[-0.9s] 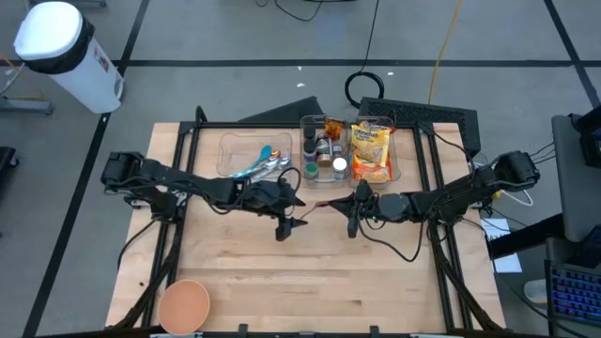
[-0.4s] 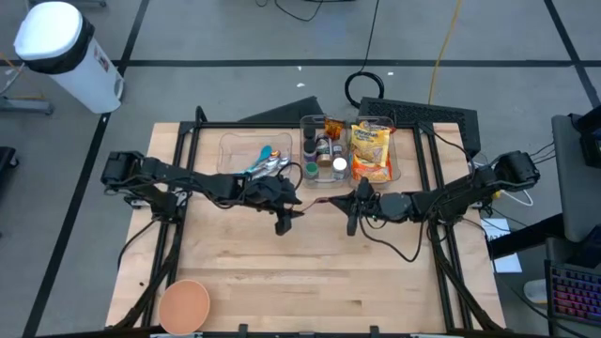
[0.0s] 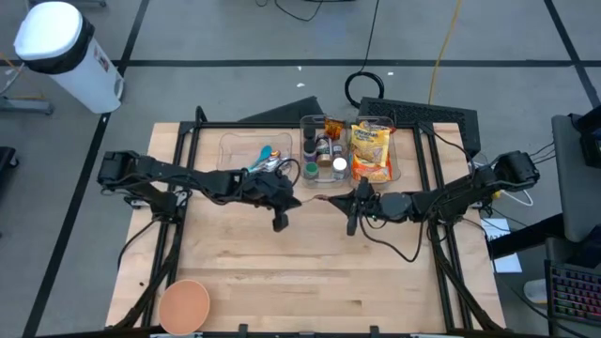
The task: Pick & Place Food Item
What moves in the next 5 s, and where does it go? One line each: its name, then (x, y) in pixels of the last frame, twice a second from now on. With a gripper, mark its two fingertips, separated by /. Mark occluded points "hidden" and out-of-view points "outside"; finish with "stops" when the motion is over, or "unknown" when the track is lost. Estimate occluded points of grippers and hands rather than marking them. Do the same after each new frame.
iridescent metal spoon: (313, 199) (274, 165) (267, 167) stops
robot's left gripper: (301, 203)/(301, 204) (272, 167)/(272, 167) (257, 162)/(258, 162) (253, 158)/(258, 164) (224, 159)/(228, 172) (228, 181)/(229, 195) (233, 186)/(234, 200) stops
robot's right gripper: (329, 199)/(329, 199) (327, 210)/(329, 199) (327, 210)/(329, 199) (326, 210)/(329, 198) (346, 209)/(348, 197) (362, 205)/(364, 193) (371, 197)/(373, 185) (374, 191)/(377, 180) stops

